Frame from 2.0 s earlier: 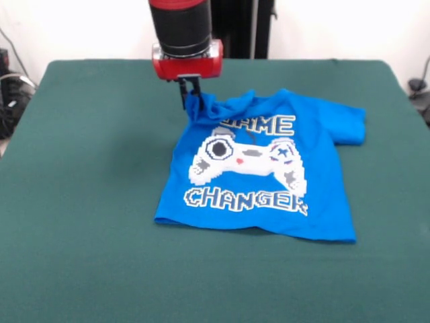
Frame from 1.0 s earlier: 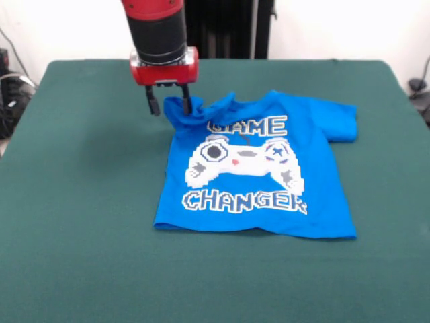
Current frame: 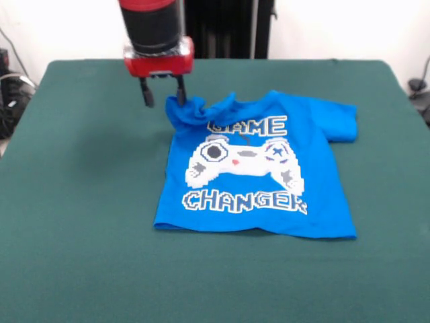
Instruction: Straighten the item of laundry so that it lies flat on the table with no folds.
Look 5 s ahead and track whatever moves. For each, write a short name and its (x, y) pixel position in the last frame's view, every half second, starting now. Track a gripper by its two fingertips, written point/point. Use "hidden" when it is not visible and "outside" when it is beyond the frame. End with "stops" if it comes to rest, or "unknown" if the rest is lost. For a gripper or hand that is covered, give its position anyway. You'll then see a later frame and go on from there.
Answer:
gripper: (180, 103)/(156, 105) (117, 79)/(93, 82) (131, 91)/(106, 95) (190, 113)/(165, 119) (243, 127)/(219, 134) (229, 137)/(205, 143) (211, 139)/(188, 144) (214, 132)/(192, 137) (215, 121)/(194, 126) (210, 118)/(189, 123) (178, 116)/(156, 119)

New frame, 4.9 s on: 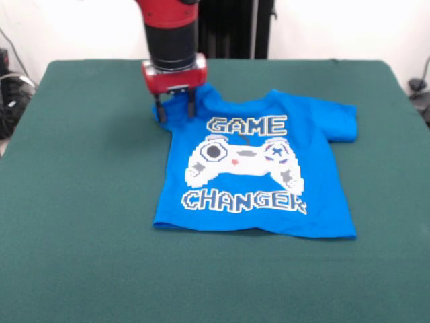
gripper: (187, 117)/(165, 120) (160, 113)/(137, 115) (160, 113)/(137, 115) (170, 114)/(147, 116) (194, 113)/(171, 116) (239, 110)/(215, 114) (274, 107)/(251, 111) (303, 113)/(280, 116) (325, 117)/(301, 119) (337, 115)/(314, 117) (353, 111)/(330, 114)

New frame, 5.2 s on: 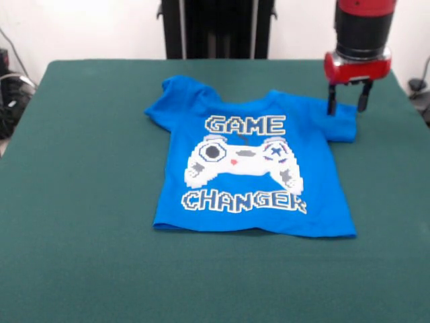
gripper: (360, 111)/(338, 113) (360, 116)/(339, 118) (361, 117)/(339, 119) (342, 119)/(342, 119) stops

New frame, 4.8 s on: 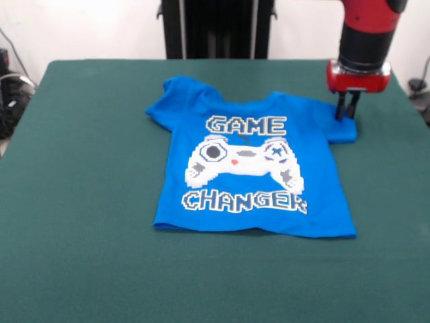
blue printed T-shirt: (250, 161) (250, 161) (252, 161) (270, 158) (277, 157) stops
gripper: (345, 120)/(345, 120) (345, 119)/(345, 119) (348, 120)/(348, 120) (373, 122)/(373, 122) (386, 124)/(386, 124) (387, 124)/(386, 124) (408, 124)/(385, 124) (412, 122)/(387, 122) (403, 103)/(376, 103) (372, 94)/(344, 94) (296, 98)/(270, 96)

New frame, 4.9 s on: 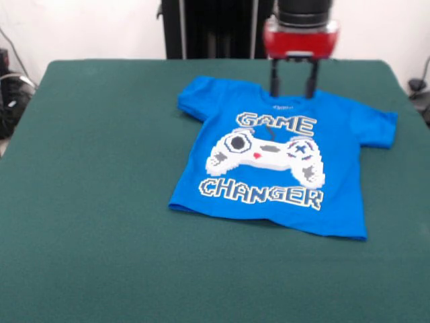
gripper: (296, 98)/(271, 96) (234, 97)/(210, 94) (200, 97)/(177, 94) (201, 104)/(179, 102) (206, 110)/(185, 109) (205, 111)/(185, 110) (203, 111)/(184, 110) (190, 111)/(190, 111) stops

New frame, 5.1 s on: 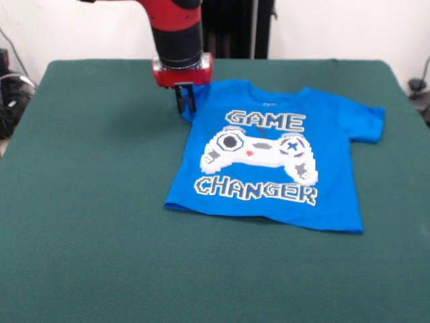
blue printed T-shirt: (270, 153) (269, 153) (268, 153) (255, 150) (237, 147) (227, 147) (211, 148) (190, 151) (163, 157) (142, 162) (131, 166)
gripper: (189, 111)/(189, 111) (188, 111)/(188, 111) (187, 111)/(187, 111) (169, 114)/(169, 114) (147, 119)/(147, 119) (134, 123)/(134, 123) (112, 132)/(112, 132) (90, 143)/(90, 143) (61, 158)/(61, 158) (34, 173)/(34, 173) (25, 179)/(13, 180)

